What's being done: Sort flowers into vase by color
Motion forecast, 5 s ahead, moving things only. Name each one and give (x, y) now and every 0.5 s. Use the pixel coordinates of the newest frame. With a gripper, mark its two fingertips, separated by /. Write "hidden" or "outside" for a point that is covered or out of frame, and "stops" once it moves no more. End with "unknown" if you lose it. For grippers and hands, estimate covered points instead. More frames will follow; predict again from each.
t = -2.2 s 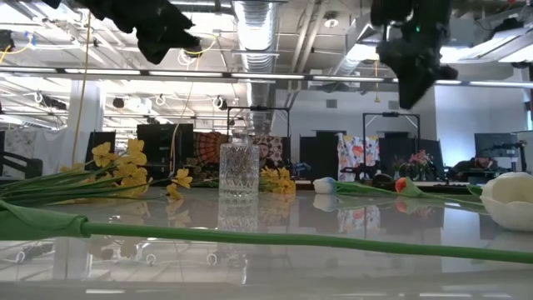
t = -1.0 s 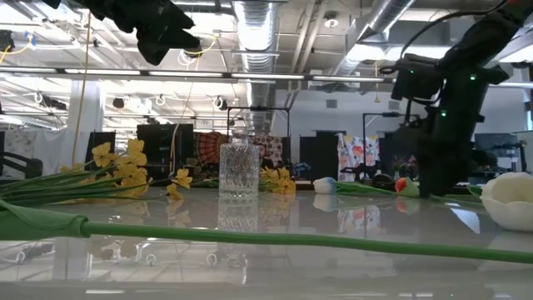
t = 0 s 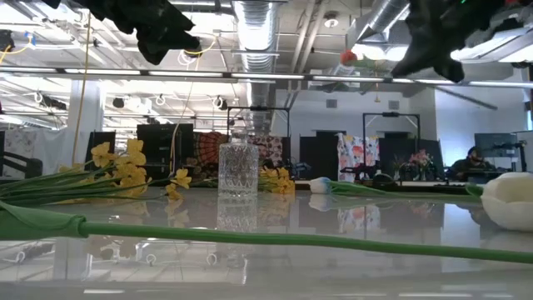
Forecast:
robot's left gripper: (198, 42)/(192, 28) (198, 43)/(193, 29) (200, 39)/(195, 24) (203, 32)/(198, 17) (203, 33)/(197, 18) (223, 30)/(217, 13) (243, 17)/outside (246, 19)/outside (245, 25)/(236, 6) (245, 27)/(238, 8) (246, 28)/(238, 10)
robot's right gripper: (394, 70)/(394, 70) outside outside outside outside outside outside outside outside outside outside

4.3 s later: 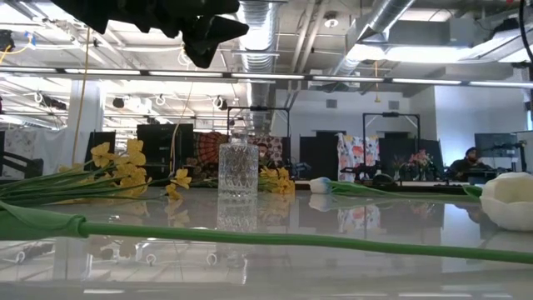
robot's left gripper: (245, 27)/(238, 8) (246, 27)/(239, 9) (245, 31)/(237, 13) (245, 31)/(238, 13) (244, 34)/(237, 15) (242, 40)/(235, 22) (256, 41)/(251, 22) (414, 22)/outside outside outside outside

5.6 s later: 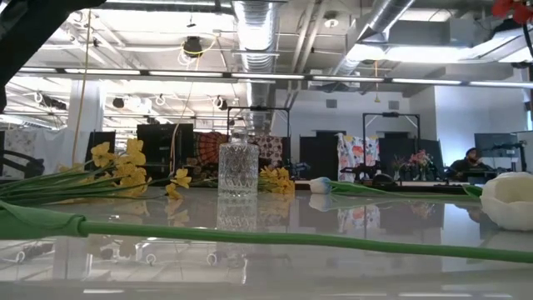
robot's right gripper: outside outside outside outside outside (462, 13)/(464, 15) (521, 68)/(521, 68) outside outside outside outside

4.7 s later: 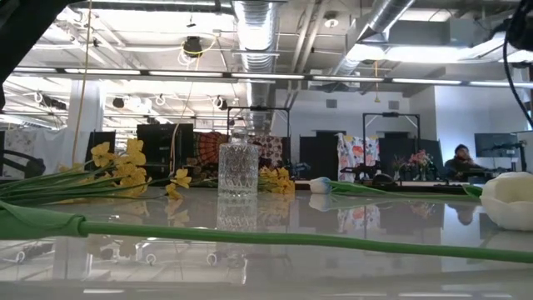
bunch of red flowers: hidden hidden hidden hidden hidden hidden hidden (512, 32) (484, 151) (475, 149) (465, 146)
robot's left gripper: outside outside outside outside outside outside outside outside outside outside (476, 50)/(476, 50)

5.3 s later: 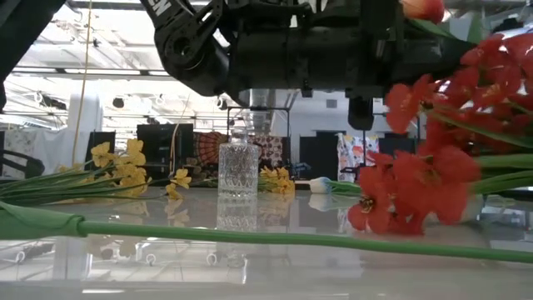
bunch of red flowers: (460, 145) (410, 23) hidden hidden hidden hidden hidden hidden hidden hidden hidden
white tulip: (456, 198) (507, 200) stops
robot's left gripper: (470, 46)/(470, 46) outside outside outside outside outside (195, 81)/(186, 52) (217, 121)/(164, 74) (216, 133)/(127, 75) (239, 145)/(163, 106) (245, 223)/(159, 219)
robot's right gripper: outside outside (495, 45)/(489, 54) (468, 28)/(465, 40) outside outside outside outside outside outside outside

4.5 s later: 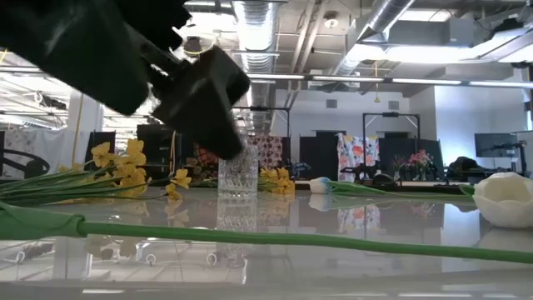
orange tulip: (208, 235) (209, 237) (215, 233) (243, 112) (237, 67) (224, 81) (237, 80) (260, 70) (253, 63) (244, 62) (241, 61)
robot's left gripper: (239, 145)/(163, 106) (245, 223)/(159, 219) (223, 243)/(188, 256) (265, 119)/(265, 119) (242, 78)/(242, 78) (241, 99)/(241, 99) (258, 95)/(258, 95) (279, 75)/(279, 75) (268, 74)/(268, 74) (257, 73)/(257, 73) (253, 72)/(253, 72)
robot's right gripper: outside outside outside outside outside outside (451, 18)/(450, 44) (384, 16)/(378, 50) (332, 51)/(326, 85) (306, 76)/(300, 109) (305, 97)/(304, 99)

